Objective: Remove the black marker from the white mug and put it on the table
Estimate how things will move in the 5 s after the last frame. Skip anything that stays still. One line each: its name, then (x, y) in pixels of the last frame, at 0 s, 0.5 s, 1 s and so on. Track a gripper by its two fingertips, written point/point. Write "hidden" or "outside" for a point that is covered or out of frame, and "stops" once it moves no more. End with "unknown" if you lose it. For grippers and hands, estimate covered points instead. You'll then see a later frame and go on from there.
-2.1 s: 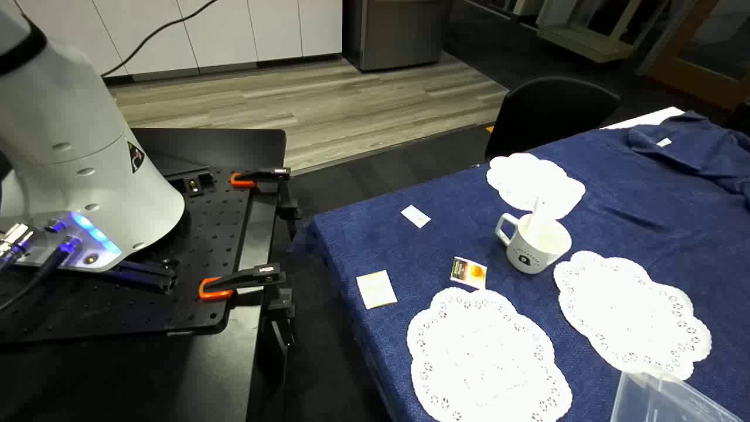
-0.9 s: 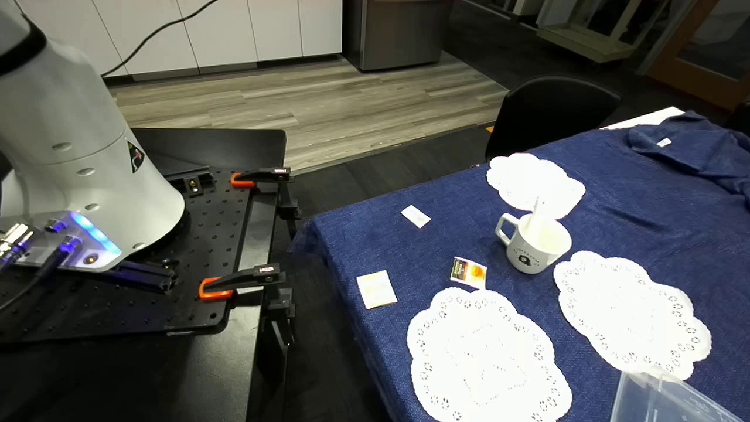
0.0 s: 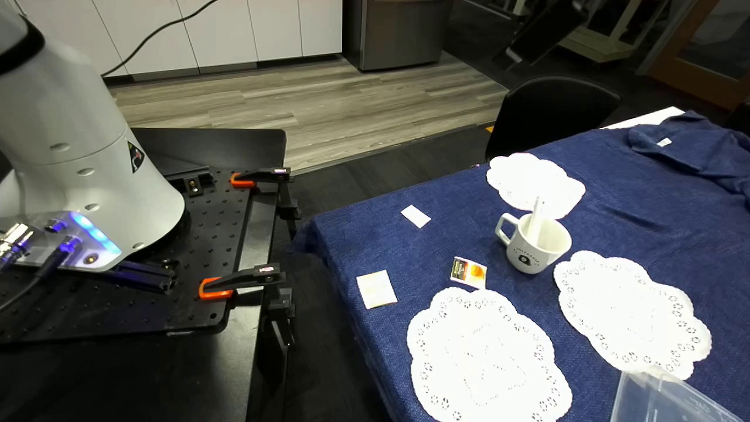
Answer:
gripper: (504, 65)/(532, 13) (509, 118)/(548, 82) (500, 154)/(542, 129) (496, 162)/(537, 138) (501, 164)/(545, 142) (514, 182)/(561, 166) (508, 203)/(553, 195) (515, 212)/(550, 209) (528, 214)/(562, 213) (523, 214)/(557, 212) (531, 212)/(540, 212)

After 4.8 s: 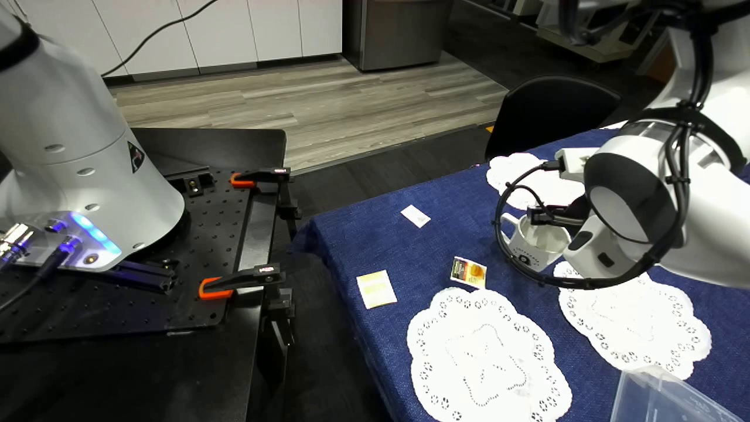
white marker with black cap: (532, 230) (537, 216) (542, 202) (543, 182) (532, 160) (525, 157) (545, 174) (545, 172) (535, 179) (524, 185) (522, 189)
gripper: (528, 213)/(546, 212) (532, 212)/(541, 211) (536, 196)/(546, 195) (533, 161)/(543, 158) (512, 145)/(518, 139) (501, 143)/(506, 137) (524, 168)/(527, 162) (524, 166)/(523, 159) (505, 163)/(503, 157) (501, 181)/(500, 175) (503, 194)/(501, 187)

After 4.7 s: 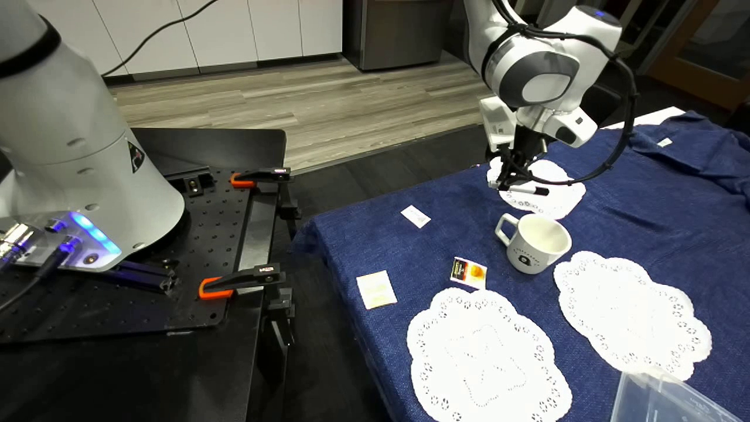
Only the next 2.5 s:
gripper: (502, 188)/(501, 182) (512, 192)/(507, 178) (542, 177)/(534, 151) (549, 170)/(541, 143) (550, 152)/(545, 125) (565, 122)/(560, 94)

